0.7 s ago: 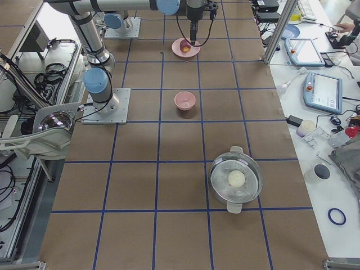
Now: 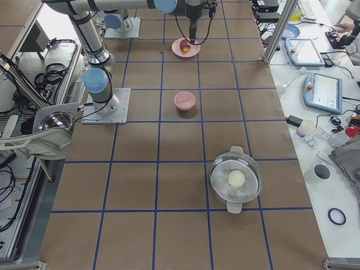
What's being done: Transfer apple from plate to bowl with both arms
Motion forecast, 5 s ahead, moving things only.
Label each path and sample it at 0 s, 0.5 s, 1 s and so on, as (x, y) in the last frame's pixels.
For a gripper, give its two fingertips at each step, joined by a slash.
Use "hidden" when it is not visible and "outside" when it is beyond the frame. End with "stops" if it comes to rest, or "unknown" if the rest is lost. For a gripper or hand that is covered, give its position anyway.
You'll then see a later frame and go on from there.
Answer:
left gripper (near arm): (192, 43)/(192, 40) (192, 43)/(192, 40) (191, 43)/(191, 40) (191, 43)/(191, 40) (192, 43)/(192, 41) (194, 48)/(194, 45) (198, 66)/(198, 63) (201, 84)/(201, 81) (198, 95)/(199, 91) (192, 102)/(193, 98) (186, 109)/(187, 105)

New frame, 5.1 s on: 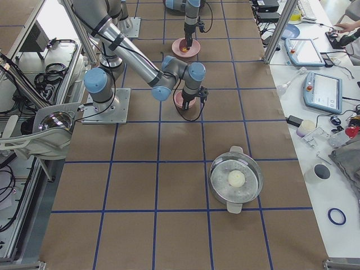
red-yellow apple: (185, 47) (189, 40) (194, 34) hidden hidden hidden hidden hidden (185, 69) stops
small pink bowl: (184, 101) (189, 88) (193, 75) (192, 71) (189, 71) (186, 70) stops
left gripper (near arm): (185, 110)/(186, 106) (189, 98)/(190, 95) (194, 86)/(194, 83) (194, 82)/(194, 79) (193, 82)/(193, 79) (192, 81)/(193, 78) (193, 78)/(193, 74) (195, 72)/(195, 69) (196, 67)/(196, 63) (194, 63)/(194, 59) (189, 55)/(189, 52)
right gripper (far arm): (188, 49)/(186, 44) (194, 43)/(191, 38) (199, 37)/(195, 32) (197, 43)/(194, 39) (194, 54)/(190, 50) (190, 65)/(187, 60) (188, 66)/(185, 61) (187, 62)/(185, 56) (188, 56)/(186, 50) (196, 41)/(193, 36) outside

